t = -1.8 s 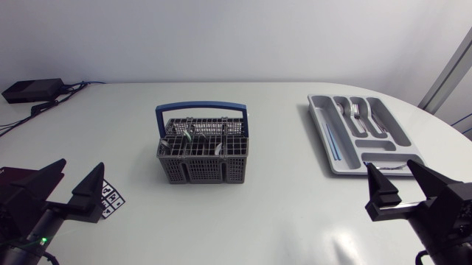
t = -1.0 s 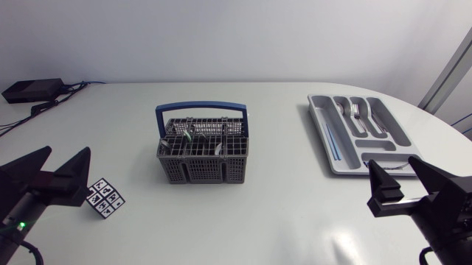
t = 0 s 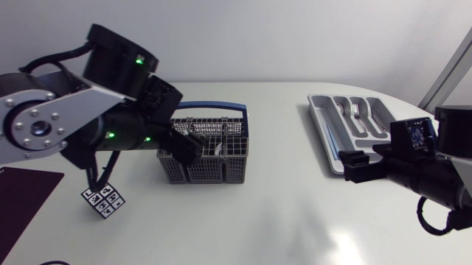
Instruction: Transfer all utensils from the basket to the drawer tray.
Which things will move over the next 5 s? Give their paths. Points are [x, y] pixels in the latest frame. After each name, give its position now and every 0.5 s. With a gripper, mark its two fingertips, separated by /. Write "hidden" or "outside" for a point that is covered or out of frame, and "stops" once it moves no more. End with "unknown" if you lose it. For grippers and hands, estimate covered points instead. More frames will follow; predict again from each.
white plastic spoon: [220, 158] hidden hidden hidden hidden hidden [232, 122] [238, 143] [246, 162] [249, 164] [251, 160]
robot's left gripper: [167, 127]/[198, 148] [200, 136]/[222, 154] [203, 140]/[218, 153] [209, 148]/[215, 153] [212, 147]/[213, 148] [206, 122]/[206, 122] [211, 103]/[211, 103] [225, 139]/[225, 139] [232, 152]/[232, 152] [234, 152]/[234, 152] [226, 152]/[238, 150]
robot's right gripper: [333, 152]/[369, 146] [315, 162]/[345, 152] [310, 164]/[340, 153] [308, 163]/[337, 152] [305, 164]/[334, 153] [304, 163]/[333, 151] [289, 162]/[319, 144] [257, 159]/[284, 134] [236, 169]/[255, 145] [234, 160]/[240, 151] [235, 160]/[236, 158]

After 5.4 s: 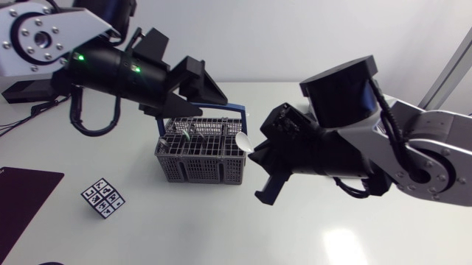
white plastic spoon: [257, 158] [316, 155] [364, 160] [383, 157] [387, 163] hidden hidden hidden hidden hidden hidden
robot's left gripper: [198, 116]/[225, 105] [148, 94]/[175, 100] [135, 108]/[155, 133] [140, 125]/[151, 160] [144, 128]/[154, 163] [144, 119]/[149, 159] [153, 123]/[151, 157] [159, 126]/[155, 157] [164, 128]/[159, 159] [163, 127]/[157, 158] [158, 115]/[152, 148]
robot's right gripper: [245, 157]/[246, 155] [303, 153]/[304, 151] [354, 161]/[354, 160] [375, 155]/[376, 153] [376, 164]/[377, 153] [372, 173]/[374, 149] [338, 183]/[341, 149] [314, 188]/[318, 152] [305, 197]/[309, 161] [301, 198]/[305, 162] [300, 199]/[304, 161]

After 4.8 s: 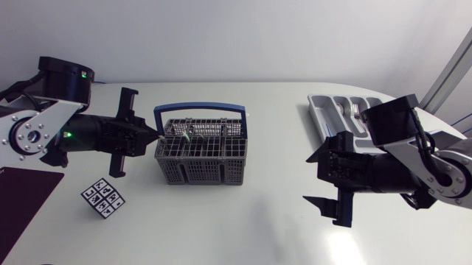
small metal spoon: [169, 149] [164, 138] [157, 129] [162, 128] [213, 162] [245, 179] [263, 185] [262, 184] [268, 183] [298, 179] [327, 174]
robot's left gripper: [160, 120]/[154, 153] [153, 103]/[147, 137] [141, 94]/[136, 133] [137, 88]/[143, 134] [194, 162]/[194, 162] [222, 176]/[222, 176] [234, 173]/[234, 173] [235, 170]/[235, 170] [235, 171]/[235, 171] [215, 130]/[215, 130] [181, 133]/[181, 133]
robot's right gripper: [299, 198]/[303, 161] [301, 201]/[304, 162] [300, 202]/[304, 160] [298, 196]/[307, 154] [271, 208]/[286, 164] [251, 199]/[267, 159] [246, 184]/[254, 164] [249, 182]/[252, 175] [251, 183]/[251, 182] [269, 190]/[269, 190] [317, 173]/[317, 173]

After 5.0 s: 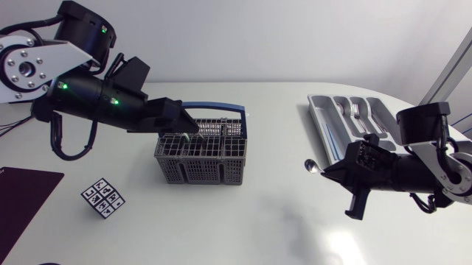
small metal spoon: [327, 174] [364, 163] [383, 161] [387, 163] stops
robot's left gripper: [181, 133]/[181, 133] [162, 136]/[162, 136] [153, 141]/[153, 141] [147, 147]/[147, 147] [142, 153]/[142, 153] [139, 156]/[139, 156] [142, 161]/[142, 161] [144, 162]/[144, 162] [146, 165]/[146, 165] [141, 162]/[155, 179] [142, 167]/[156, 184]
robot's right gripper: [317, 173]/[317, 173] [358, 161]/[358, 161] [377, 159]/[377, 158] [371, 159]/[373, 141] [307, 164]/[311, 142] [238, 157]/[248, 133] [203, 157]/[217, 137] [197, 149]/[210, 132] [194, 143]/[203, 132] [197, 138]/[199, 136] [197, 133]/[197, 133]

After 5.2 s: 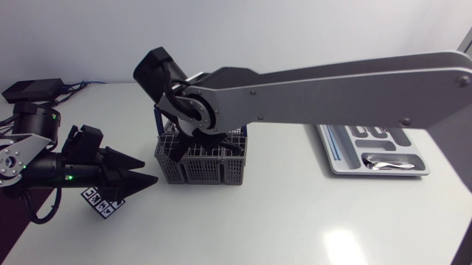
slim metal teaspoon: hidden hidden [214, 127] [252, 118] [301, 131] [351, 145] [389, 162] [383, 189] [383, 191] stops
robot's left gripper: [142, 167]/[156, 185] [143, 166]/[157, 185] [146, 167]/[159, 187] [145, 164]/[158, 185] [142, 163]/[156, 186] [145, 166]/[158, 190] [145, 168]/[158, 192] [145, 169]/[158, 193] [145, 170]/[158, 194] [145, 172]/[158, 196] [146, 174]/[160, 198]
robot's right gripper: [196, 126]/[196, 125] [194, 111]/[194, 111] [197, 96]/[197, 96] [253, 100]/[253, 100] [334, 117]/[334, 117] [384, 136]/[384, 136] [387, 155]/[387, 155] [377, 162]/[376, 159] [381, 180]/[377, 166] [379, 196]/[375, 181] [378, 197]/[375, 187]

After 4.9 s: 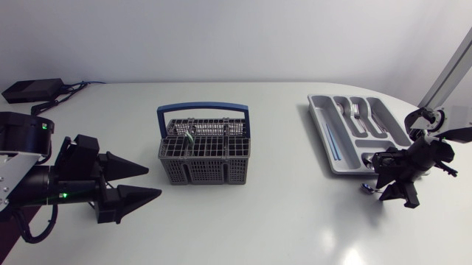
slim metal teaspoon: [383, 191] [383, 197] [399, 164] [393, 160] stops
robot's left gripper: [146, 173]/[159, 198] [147, 175]/[160, 199] [149, 175]/[161, 200] [149, 175]/[162, 200] [149, 175]/[162, 200] [150, 165]/[163, 190] [153, 161]/[167, 186] [152, 159]/[166, 182] stops
robot's right gripper: [377, 199]/[374, 187] [378, 197]/[378, 195] [396, 154]/[396, 154] [387, 161]/[386, 156] [354, 149]/[354, 132] [263, 146]/[268, 126] [203, 139]/[214, 122] [183, 141]/[193, 127] [179, 141]/[187, 130] [179, 142]/[184, 135] [179, 139]/[180, 139]

